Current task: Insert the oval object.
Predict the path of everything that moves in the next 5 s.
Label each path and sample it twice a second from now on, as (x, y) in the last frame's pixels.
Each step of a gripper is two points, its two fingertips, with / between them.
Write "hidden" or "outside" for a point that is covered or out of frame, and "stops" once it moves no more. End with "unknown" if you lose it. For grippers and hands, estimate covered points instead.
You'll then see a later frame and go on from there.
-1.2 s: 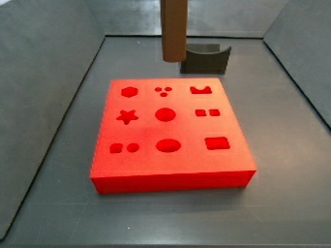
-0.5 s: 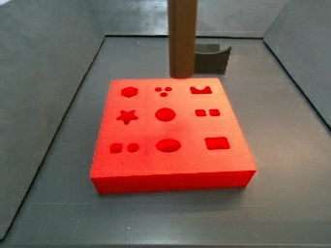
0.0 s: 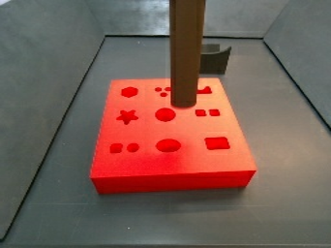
brown oval peg: (186, 50) (179, 60) (176, 68) (175, 69) (173, 69) (172, 80) (172, 90) (170, 98) (165, 106) (162, 114) (160, 119)
red board with shaped holes: (170, 138) (170, 138) (170, 138) (170, 138) (170, 138) (170, 138) (170, 138) (170, 138) (167, 138) (163, 137) (161, 138)
gripper: outside (199, 23)/(161, 25) (196, 33)/(157, 34) (194, 35)/(154, 36) (191, 36)/(152, 38) (186, 48)/(149, 49) (189, 62)/(154, 63) (188, 69)/(154, 69) (181, 85)/(150, 85) (176, 101)/(146, 99) (175, 107)/(145, 106)

